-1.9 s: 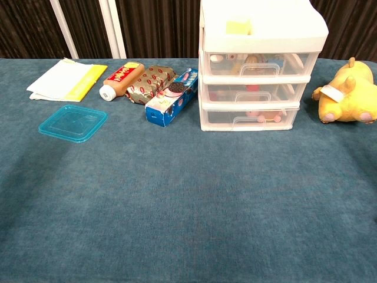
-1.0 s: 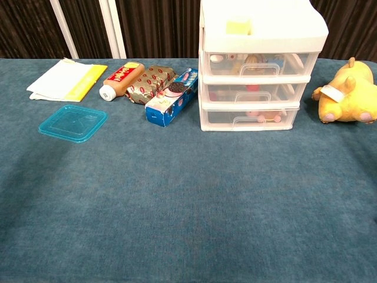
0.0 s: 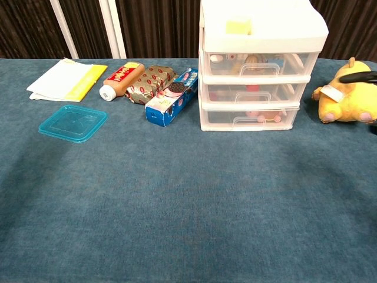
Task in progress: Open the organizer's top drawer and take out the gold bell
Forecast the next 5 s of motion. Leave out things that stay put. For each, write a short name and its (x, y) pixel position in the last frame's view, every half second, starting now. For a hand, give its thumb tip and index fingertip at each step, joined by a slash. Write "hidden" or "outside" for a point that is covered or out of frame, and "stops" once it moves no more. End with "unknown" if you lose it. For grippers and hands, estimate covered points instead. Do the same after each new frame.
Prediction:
gold bell with red cord: (252, 61) (252, 61) (252, 61) (252, 61) (252, 61) (248, 61) (244, 62) (243, 65) (241, 67) (240, 70) (240, 70)
clear plastic drawer: (254, 55) (254, 55) (254, 55) (254, 55) (254, 55) (252, 55) (250, 56) (249, 58) (246, 60) stops
white three-drawer organizer: (257, 61) (257, 61) (257, 61) (257, 61) (257, 61) (255, 60) (252, 62) (251, 63) (249, 64) stops
right robot hand: (376, 109)/(340, 80) (300, 104)/(279, 74) (277, 102)/(266, 75) (265, 95)/(256, 72) (256, 93)/(247, 72) (248, 90)/(238, 72) (244, 91)/(232, 73) (245, 94)/(231, 77) (245, 98)/(228, 79) (245, 101)/(224, 84) (252, 103)/(230, 85)

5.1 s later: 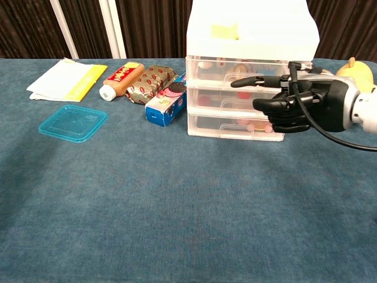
gold bell with red cord: (240, 70) (240, 70) (240, 70) (240, 70) (240, 70) (239, 71) (240, 74) (241, 78) (242, 83) (241, 85) (241, 86)
clear plastic drawer: (245, 62) (245, 62) (245, 62) (245, 62) (245, 62) (244, 63) (244, 66) (245, 69) (245, 73) stops
green and white glue stick: hidden hidden hidden hidden hidden hidden hidden (273, 73) (274, 78) (274, 82) (274, 83)
right robot hand: (253, 104)/(232, 85) (282, 99)/(260, 64) (292, 91)/(272, 56) (292, 93)/(274, 57) (293, 96)/(273, 61) (293, 94)/(269, 62) (287, 92)/(263, 69) (286, 94)/(259, 75) (286, 96)/(256, 79) (274, 95)/(246, 80) (260, 101)/(234, 85)

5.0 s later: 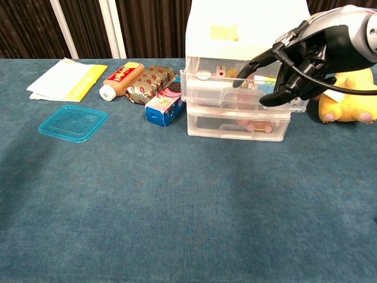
gold bell with red cord: (241, 86) (243, 90) (244, 91) (245, 95) (245, 99) (245, 101) (246, 103) stops
clear plastic drawer: (244, 75) (245, 79) (245, 81) (247, 86) (248, 89) (249, 91) (250, 93) stops
green and white glue stick: (274, 83) (274, 86) (275, 88) (277, 92) (278, 95) (279, 97) (280, 99) stops
right robot hand: (260, 101)/(234, 85) (261, 107)/(233, 91) (263, 107)/(234, 94) (269, 111)/(237, 99) (274, 114)/(241, 103) (277, 117)/(243, 106) (280, 120)/(244, 109) (281, 119)/(245, 107) (282, 103)/(243, 84) (297, 80)/(242, 38) (303, 70)/(236, 15)

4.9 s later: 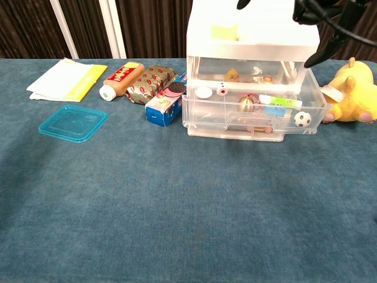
right robot hand: (305, 65)/(239, 8) (296, 90)/(226, 44) (289, 96)/(221, 63) (278, 104)/(220, 82) (266, 105)/(220, 90) (264, 102)/(222, 91) (267, 98)/(223, 86) (264, 103)/(220, 92) (260, 109)/(219, 101) (258, 114)/(221, 104) (256, 113)/(223, 103)

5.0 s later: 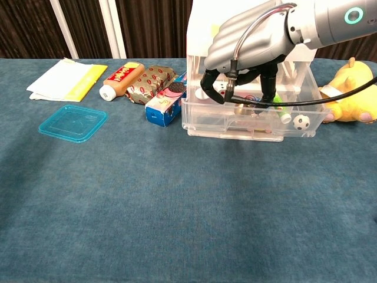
gold bell with red cord: (243, 107) (243, 108) (242, 108) (242, 108) (242, 108) (242, 109) (242, 109) (242, 104) (250, 82) (286, 28) (350, 24)
right robot hand: (256, 113)/(223, 103) (253, 113)/(225, 103) (252, 114)/(228, 103) (251, 114)/(230, 105) (250, 115)/(233, 105) (250, 115)/(234, 106) (250, 116)/(234, 107) (251, 111)/(234, 101) (260, 89)/(242, 75) (295, 39)/(277, 21) (361, 35)/(342, 15)

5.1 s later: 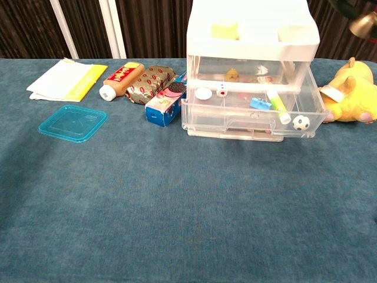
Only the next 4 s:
gold bell with red cord: (364, 26) hidden (361, 124) (334, 147) (326, 160) (324, 166) stops
right robot hand: (376, 37)/(356, 16) (376, 93)/(376, 74) (365, 132)/(355, 117) (341, 155)/(327, 141) (332, 167)/(318, 153) (331, 173)/(314, 159) (343, 160)/(321, 143) (367, 123)/(340, 102) outside

